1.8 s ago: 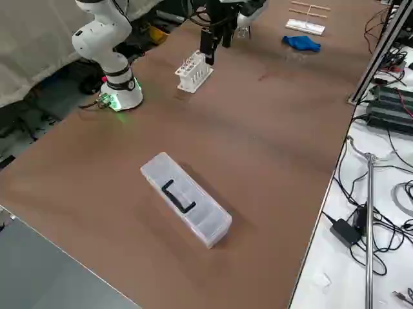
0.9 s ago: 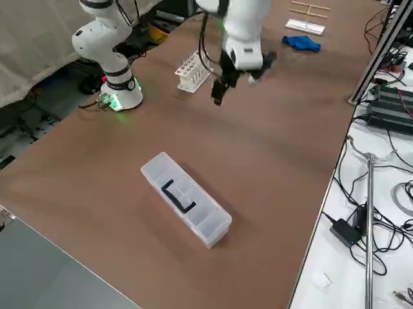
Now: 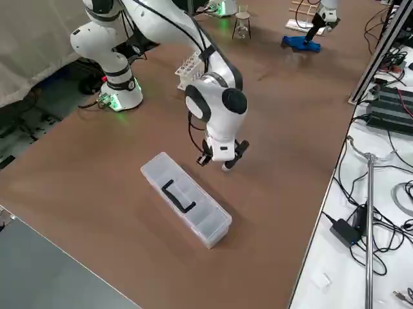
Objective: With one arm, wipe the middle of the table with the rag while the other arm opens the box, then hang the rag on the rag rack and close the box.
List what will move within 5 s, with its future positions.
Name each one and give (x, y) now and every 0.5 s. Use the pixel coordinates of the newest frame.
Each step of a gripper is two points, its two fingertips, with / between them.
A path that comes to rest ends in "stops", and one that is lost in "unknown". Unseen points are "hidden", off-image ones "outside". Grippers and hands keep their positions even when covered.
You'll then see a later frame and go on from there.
blue rag: (301, 43) (295, 51) (289, 58) (283, 66) (278, 68) (286, 60) (298, 49) (303, 35) (307, 21) (310, 7) (313, 3)
clear plastic box with black handle: (186, 199) (186, 199) (186, 199) (186, 199) (184, 198) (181, 201) (176, 205) (175, 206) (174, 207) stops
left gripper: (199, 162)/(203, 165) (196, 168)/(200, 171) (193, 173)/(197, 176) (190, 178)/(194, 181) (181, 175)/(186, 178) (161, 183)/(166, 186) (139, 194)/(143, 198) (150, 184)/(154, 187) (170, 168)/(174, 171) (190, 152)/(194, 155) (196, 123)/(200, 125)
right gripper: (304, 43)/(307, 44) (296, 52)/(299, 52) (288, 60)/(291, 61) (280, 68)/(283, 70) (275, 70)/(278, 71) (287, 61)/(289, 62) (302, 49)/(305, 50) outside outside outside outside

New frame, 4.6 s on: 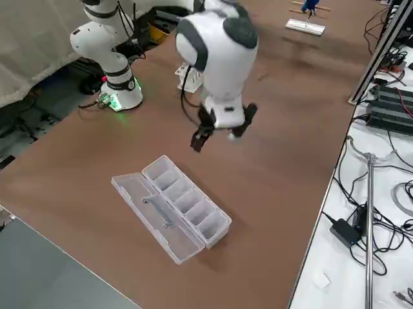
blue rag: (310, 4) (313, 3) (316, 2) (318, 3) (319, 4) (319, 5) stops
left gripper: (194, 149)/(198, 151) (196, 116)/(200, 118) (199, 83)/(203, 85) (201, 61)/(205, 63) (203, 55)/(206, 57) (204, 54)/(208, 55) (206, 55)/(210, 56) (189, 68)/(193, 70) (145, 99)/(149, 101) (108, 137)/(112, 139) (83, 185)/(86, 189)

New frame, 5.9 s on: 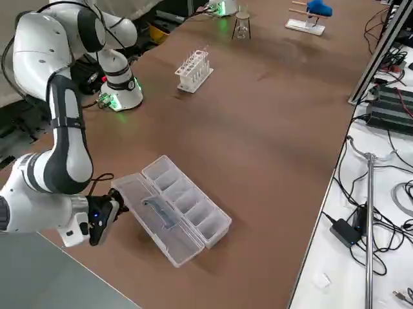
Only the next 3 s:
clear plastic box with black handle: (172, 209) (177, 205) (181, 202) (186, 199) stops
left gripper: (125, 207)/(127, 211) (143, 195)/(146, 199) (162, 184)/(165, 188) (181, 173)/(185, 176) (188, 152)/(192, 155) (201, 116)/(206, 119) (216, 76)/(221, 78)

